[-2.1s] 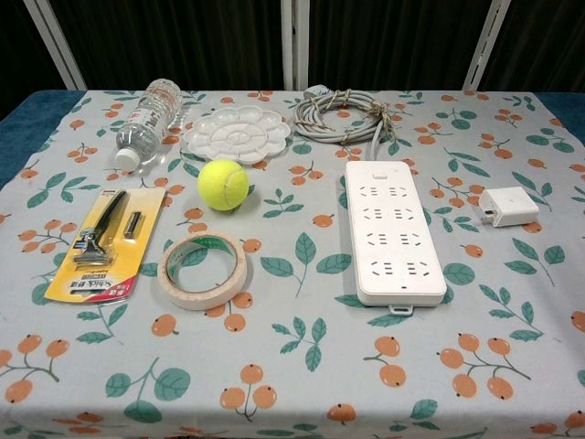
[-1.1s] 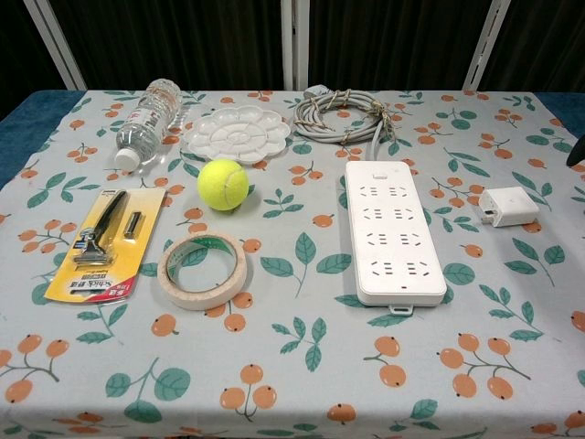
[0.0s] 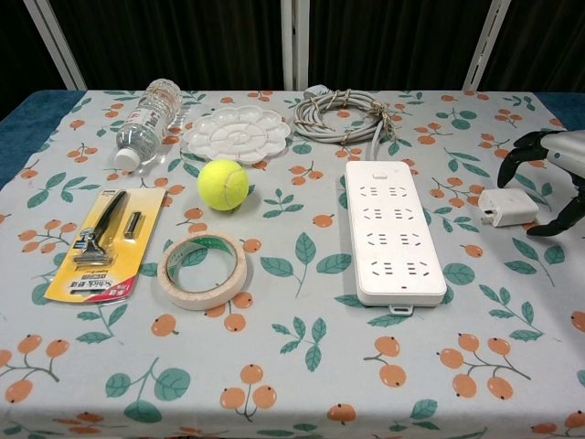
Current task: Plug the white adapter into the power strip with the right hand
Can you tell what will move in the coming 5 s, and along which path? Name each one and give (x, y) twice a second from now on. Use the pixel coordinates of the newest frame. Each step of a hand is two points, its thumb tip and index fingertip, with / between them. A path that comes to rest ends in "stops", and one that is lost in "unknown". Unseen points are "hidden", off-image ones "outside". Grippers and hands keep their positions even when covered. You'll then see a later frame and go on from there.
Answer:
white adapter: (508, 207) (512, 211) (512, 207) (517, 204) (522, 203) (522, 203) (522, 202) (522, 191) (521, 169) (492, 183) (486, 195)
right robot hand: (527, 232)/(501, 186) (516, 231)/(497, 194) (522, 222)/(496, 188) (537, 212)/(501, 180) outside (575, 210)/(554, 165) (533, 218)/(514, 186) (531, 198)/(514, 177) (535, 173)/(510, 160) (507, 186)/(483, 175) (499, 198)/(471, 183)

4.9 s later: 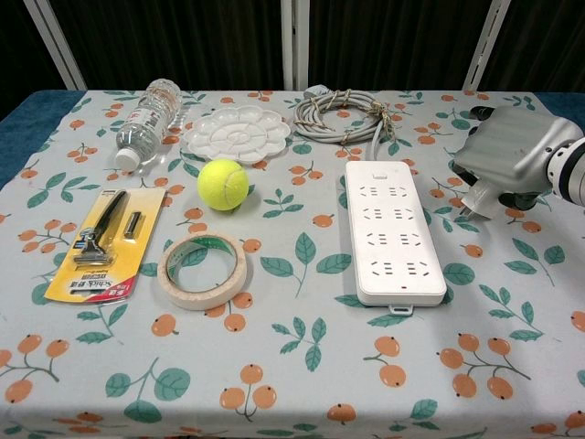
white adapter: (486, 195) (485, 197) (487, 198) (487, 198) (487, 198) (486, 197) (484, 179) (468, 153) (425, 158) (413, 164) (410, 167)
right robot hand: (500, 198)/(476, 186) (494, 198)/(448, 175) (510, 210)/(460, 160) (521, 197)/(497, 152) (509, 214)/(486, 175) (496, 206)/(482, 178) (489, 188)/(481, 160) (472, 161)/(463, 134) (428, 166)/(419, 138) (416, 170)/(406, 144) (412, 174)/(403, 147)

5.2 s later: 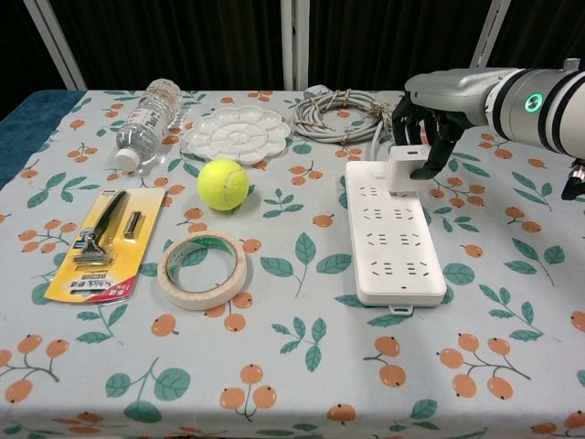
right robot hand: (410, 176)/(401, 148) (406, 180)/(396, 152) (406, 184)/(395, 154) (408, 188)/(395, 158) (412, 184)/(394, 159) (432, 156)/(408, 139) (434, 106)/(417, 94) (397, 63)/(402, 54) (376, 91)/(385, 88) (360, 103)/(369, 97) (346, 107)/(356, 100)

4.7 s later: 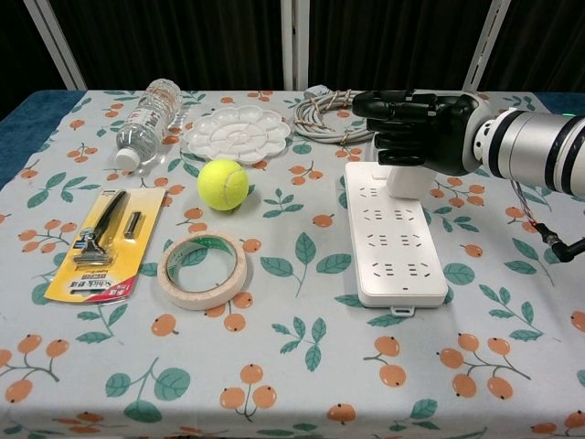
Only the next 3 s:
right robot hand: (353, 106)/(362, 100) (340, 108)/(350, 100) (343, 114)/(353, 105) (342, 108)/(352, 98) (364, 78)/(374, 69) (470, 82)/(481, 111) outside

